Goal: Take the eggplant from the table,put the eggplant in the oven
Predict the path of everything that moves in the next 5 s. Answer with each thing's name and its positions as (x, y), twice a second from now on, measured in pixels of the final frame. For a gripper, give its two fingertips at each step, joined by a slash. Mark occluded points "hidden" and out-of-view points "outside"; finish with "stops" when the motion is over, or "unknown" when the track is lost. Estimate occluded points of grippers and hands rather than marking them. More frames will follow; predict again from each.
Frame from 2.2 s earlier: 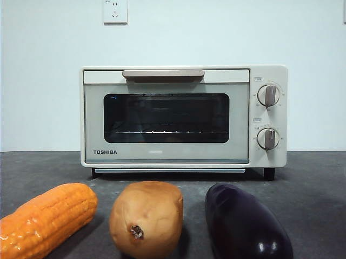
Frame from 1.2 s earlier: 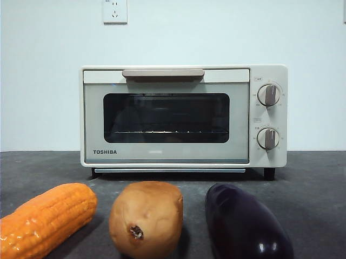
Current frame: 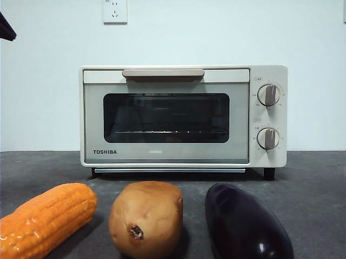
purple eggplant: (247, 228) (247, 228) (247, 228) (250, 208) (279, 109) (333, 4) hidden hidden (300, 21) (248, 40) (185, 93)
oven door with glass window: (167, 116) (167, 116) (167, 116) (167, 116) (167, 116) (167, 116) (166, 116) (163, 132) (161, 161) (161, 174) (161, 174)
left gripper: (12, 40)/(16, 36) (22, 40)/(25, 36) (25, 40)/(28, 36) (26, 41)/(30, 37) (53, 42)/(56, 38) (130, 49)/(133, 46) (156, 75)/(160, 73) (154, 87)/(158, 85) (124, 73)/(129, 70) (38, 79)/(42, 76) (2, 107)/(6, 104)
right gripper: outside (258, 81)/(300, 108) (216, 168)/(266, 178) (200, 191)/(249, 195) (201, 129)/(238, 132) outside outside outside (253, 4)/(268, 16) (203, 30)/(215, 37) (156, 96)/(161, 94)

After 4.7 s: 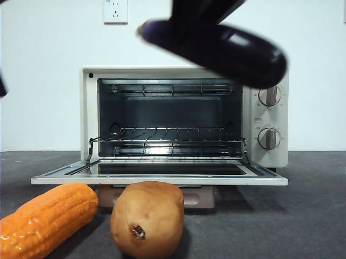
purple eggplant: (217, 52) (172, 110) (173, 118) (173, 122) (173, 122) (173, 122) (175, 118) stops
oven door with glass window: (161, 174) (161, 174) (161, 174) (161, 174) (161, 174) (161, 173) (164, 156) (166, 124) (167, 119) (168, 116) (168, 116)
left gripper: (2, 97)/(6, 93) (2, 112)/(5, 108) (6, 128)/(10, 124) (13, 156)/(18, 152) (29, 193)/(33, 189) (44, 199)/(49, 195) (61, 182)/(66, 178) (80, 134)/(83, 130) (90, 91)/(93, 88) (76, 49)/(80, 46) (43, 29)/(47, 26)
right gripper: (173, 46)/(183, 50) (149, 116)/(152, 112) (148, 126)/(153, 119) (142, 96)/(147, 90) outside outside outside outside outside outside (289, 51)/(293, 56)

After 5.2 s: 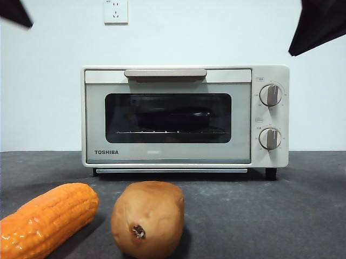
left gripper: (29, 28)/(32, 24) (14, 58)/(18, 54) (18, 51)/(22, 47) outside outside outside outside outside outside outside outside
right gripper: (289, 51)/(293, 56) (312, 52)/(315, 56) (307, 40)/(311, 45) (308, 40)/(310, 45) (307, 40)/(310, 45) (307, 40)/(310, 45) (308, 38)/(311, 43) (316, 23)/(319, 27) outside outside outside

